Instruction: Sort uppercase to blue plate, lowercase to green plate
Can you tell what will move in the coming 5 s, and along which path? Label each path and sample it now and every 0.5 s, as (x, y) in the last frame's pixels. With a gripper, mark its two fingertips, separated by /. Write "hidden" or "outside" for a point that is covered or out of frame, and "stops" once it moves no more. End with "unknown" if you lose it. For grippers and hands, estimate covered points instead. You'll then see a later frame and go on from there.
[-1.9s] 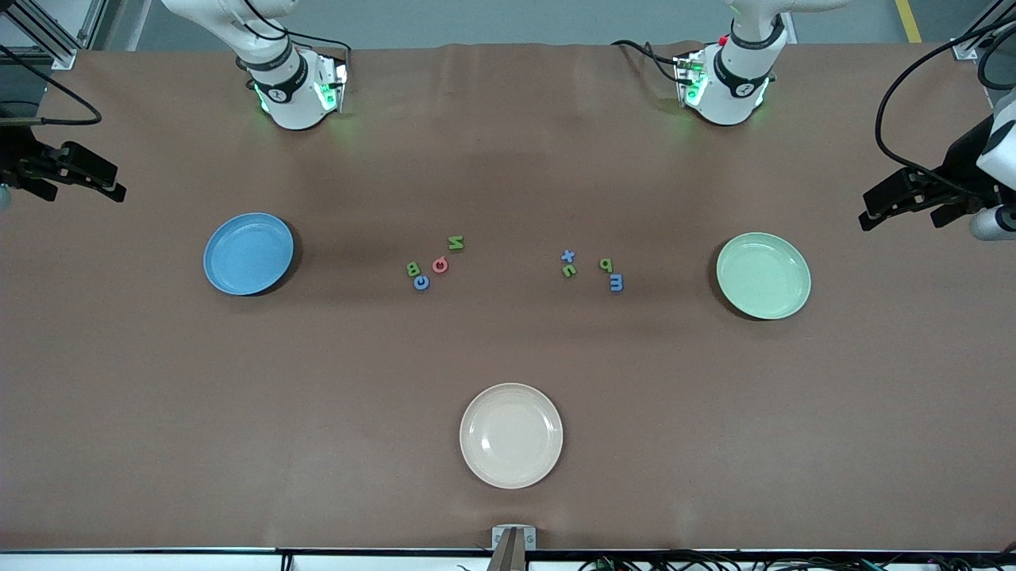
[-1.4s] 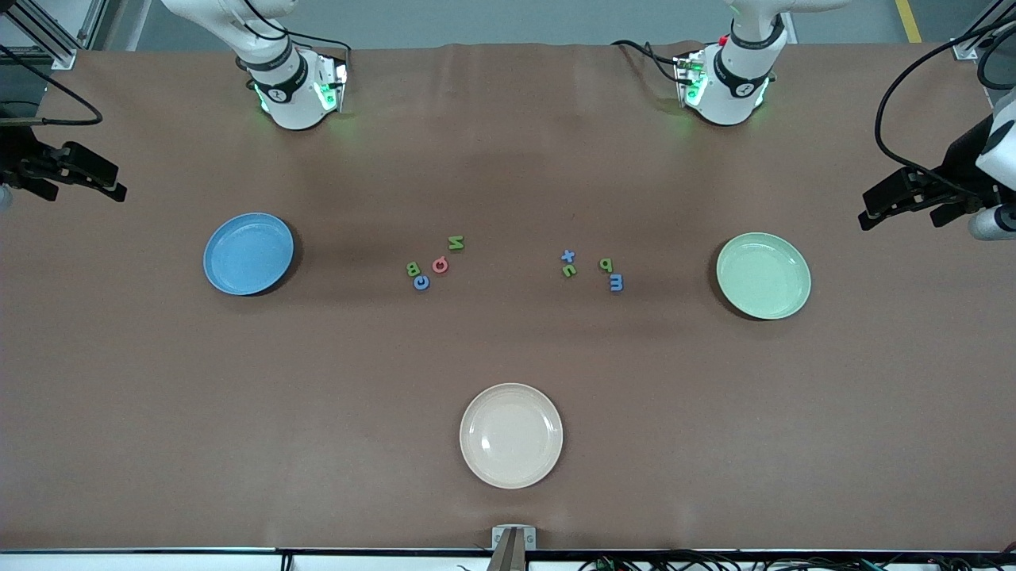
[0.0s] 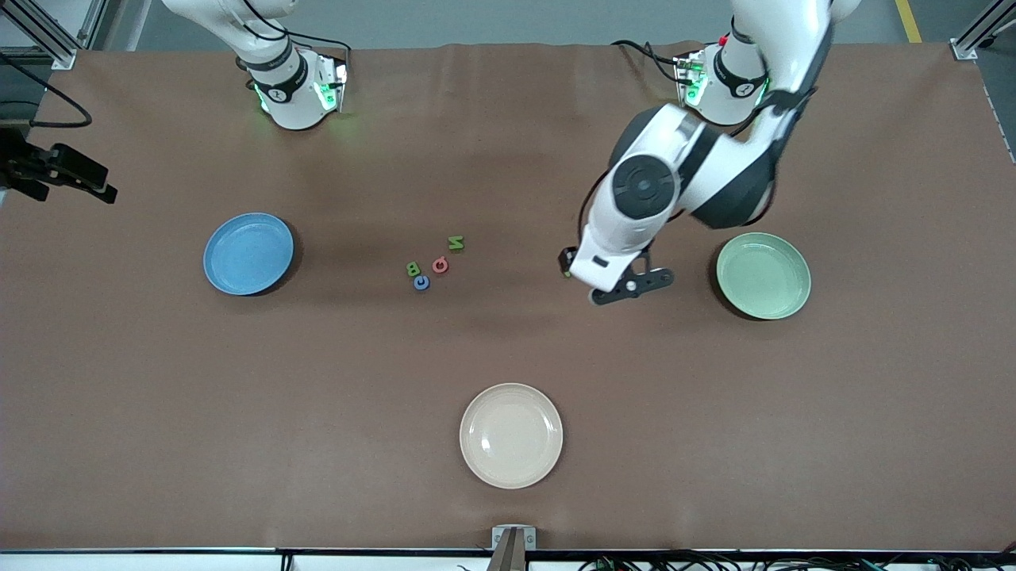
robot's left gripper: (577, 266)/(624, 253) (546, 287)/(584, 267) (553, 285)/(588, 268) (553, 280)/(579, 266) (555, 279)/(576, 267) (555, 276)/(573, 267) (558, 276)/(568, 271) (577, 272)/(588, 267) (648, 256)/(660, 253) (710, 257)/(722, 257) (741, 262)/(753, 262)
robot's right gripper: (51, 196)/(114, 198) (82, 237)/(140, 239) (174, 270)/(229, 265) (263, 297)/(309, 291) (325, 295)/(368, 290) (363, 283)/(399, 277) (387, 274)/(419, 269) (394, 273)/(425, 268) (398, 273)/(420, 270) (402, 273)/(414, 271) (347, 289)/(358, 286)

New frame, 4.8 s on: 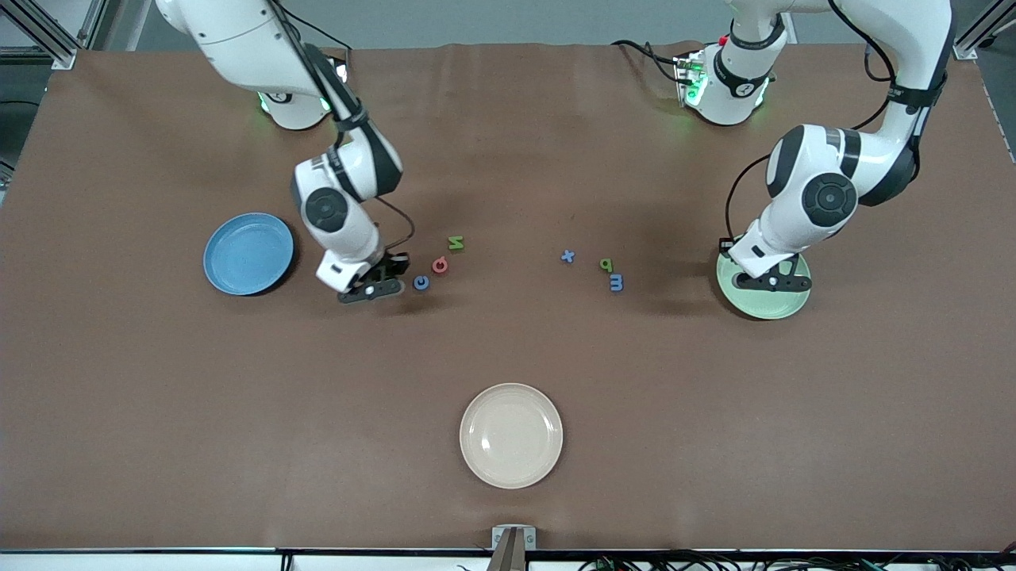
robot's left gripper: (733, 259)/(745, 259) (745, 265)/(758, 266) (746, 266)/(758, 268) (737, 264)/(765, 268) (690, 263)/(732, 267) (622, 259)/(663, 261) (570, 254)/(610, 256) (556, 258)/(592, 265) (550, 255)/(577, 261) stops
robot's right gripper: (385, 280)/(397, 278) (313, 290)/(324, 286) (261, 256)/(272, 252) (245, 241)/(261, 237) (233, 246)/(272, 243) (185, 276)/(228, 271) (224, 269)/(265, 281) (252, 280)/(293, 295) (317, 274)/(347, 304) (385, 273)/(403, 308) (390, 274)/(406, 308)

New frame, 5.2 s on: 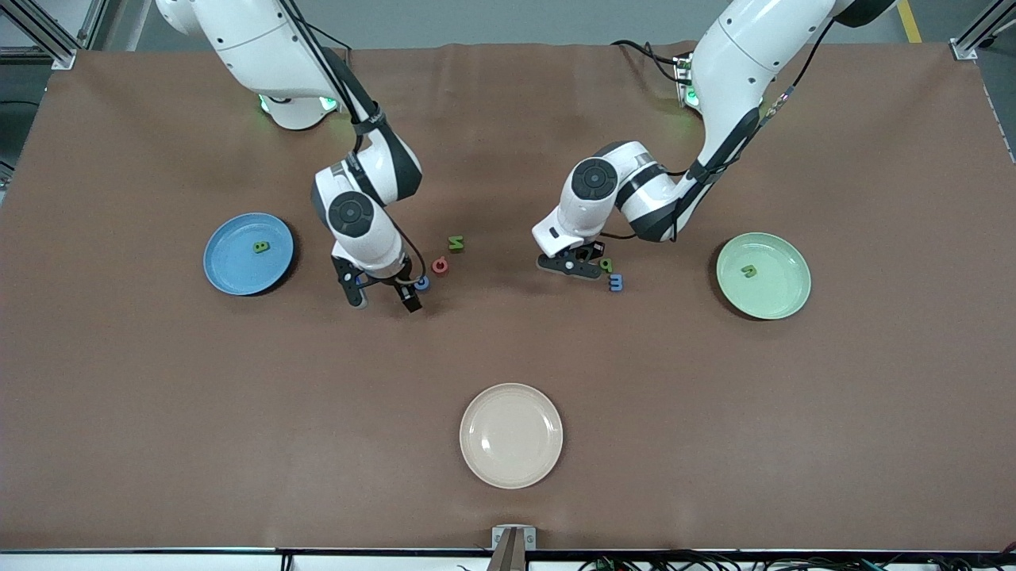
blue uppercase letter G: (421, 282) (421, 282) (421, 282) (421, 282) hidden hidden hidden hidden hidden hidden (241, 247)
robot's left gripper: (559, 257)/(571, 260) (566, 256)/(577, 259) (588, 262)/(601, 264) (644, 267)/(655, 269) (707, 270)/(719, 273) (745, 262)/(757, 264) (745, 259)/(759, 262) (730, 257)/(768, 265) (692, 269)/(735, 269) (629, 275)/(670, 268) (606, 284)/(645, 277)
robot's right gripper: (400, 271)/(415, 304) (409, 269)/(425, 299) (415, 278)/(424, 296) (417, 282)/(423, 294) (397, 282)/(404, 295) (337, 268)/(347, 278) (265, 242)/(277, 250) (230, 238)/(242, 245) (214, 234)/(242, 250) (263, 237)/(296, 259) (349, 235)/(386, 253)

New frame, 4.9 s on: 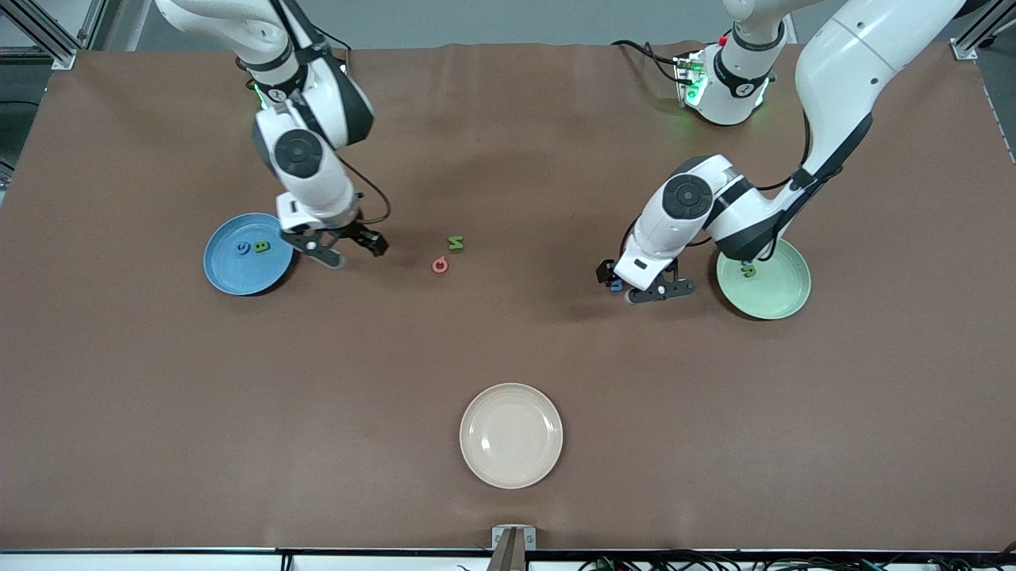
red uppercase letter Q: (440, 265) (440, 265) (440, 265) (440, 265) (440, 265) (440, 265) (440, 265) hidden hidden (276, 249) (276, 249)
blue lowercase letter m: (616, 282) hidden hidden hidden hidden hidden hidden hidden hidden (764, 270) (764, 270)
robot's left gripper: (608, 283)/(647, 276) (602, 285)/(636, 280) (603, 289)/(631, 285) (607, 287)/(623, 285) (610, 289)/(622, 287) (638, 293)/(650, 292) (700, 277)/(712, 278) (751, 272)/(763, 273) (766, 269)/(778, 270) (766, 267)/(779, 268) (753, 264)/(791, 269)
robot's right gripper: (340, 234)/(375, 253) (419, 251)/(457, 264) (424, 263)/(461, 276) (423, 264)/(460, 276) (426, 263)/(457, 274) (431, 264)/(456, 272) (435, 265)/(449, 270) (353, 269)/(369, 272) (278, 243)/(294, 245) (242, 237)/(275, 242) (272, 233)/(312, 240)

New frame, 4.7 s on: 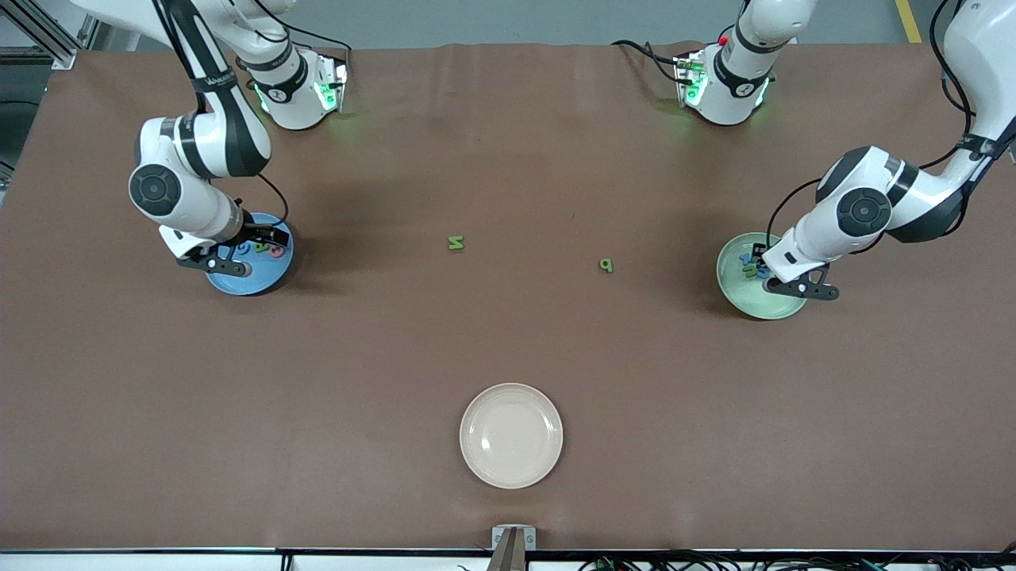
robot's left gripper: (760, 265)/(786, 268) (741, 266)/(781, 270) (675, 270)/(718, 267) (611, 266)/(652, 262) (581, 266)/(620, 262) (583, 267)/(614, 263) (588, 263)/(614, 260) (591, 265)/(616, 262) (594, 267)/(614, 264) (598, 268)/(609, 266) (620, 278)/(631, 277)
robot's right gripper: (240, 236)/(281, 243) (309, 232)/(349, 238) (383, 235)/(422, 237) (419, 237)/(456, 236) (431, 235)/(469, 234) (434, 241)/(471, 239) (440, 245)/(474, 243) (441, 246)/(474, 244) (450, 247)/(469, 246) (436, 256)/(450, 256) (341, 281)/(357, 278)

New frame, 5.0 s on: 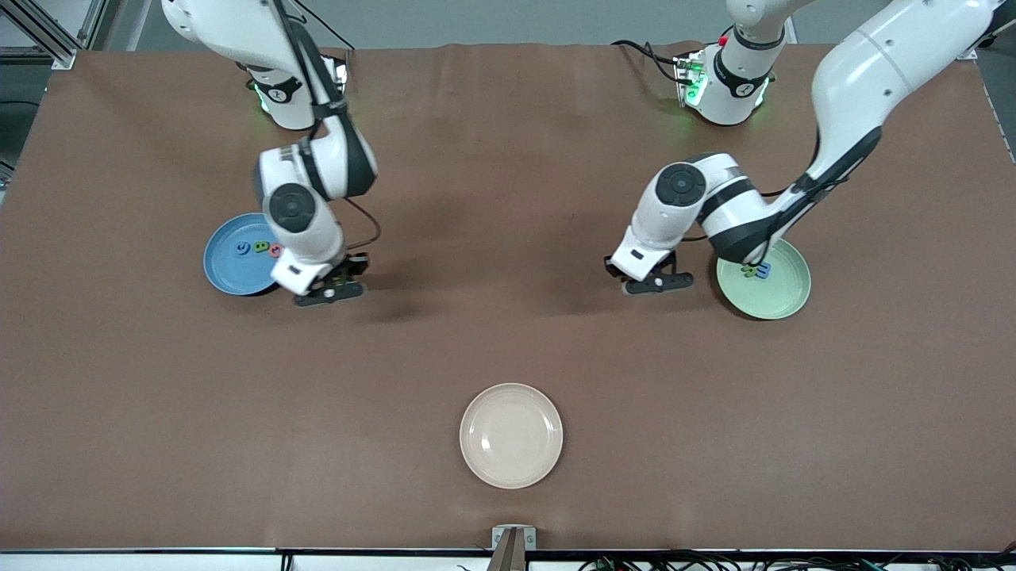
robot's left gripper: (622, 278)/(633, 277) (694, 282)/(706, 282) (751, 278)/(764, 280) (772, 279)/(784, 282) (782, 281)/(794, 285) (777, 280)/(804, 288) (775, 280)/(817, 293) (776, 283)/(818, 294) (776, 275)/(814, 289) (780, 263)/(822, 273) (824, 267)/(876, 271)
robot's right gripper: (337, 281)/(353, 278) (246, 270)/(262, 266) (229, 246)/(244, 243) (221, 234)/(246, 229) (202, 247)/(244, 237) (170, 257)/(222, 252) (102, 264)/(161, 261) (89, 270)/(149, 268) (69, 260)/(131, 260) (60, 240)/(120, 241) (69, 243)/(130, 243)

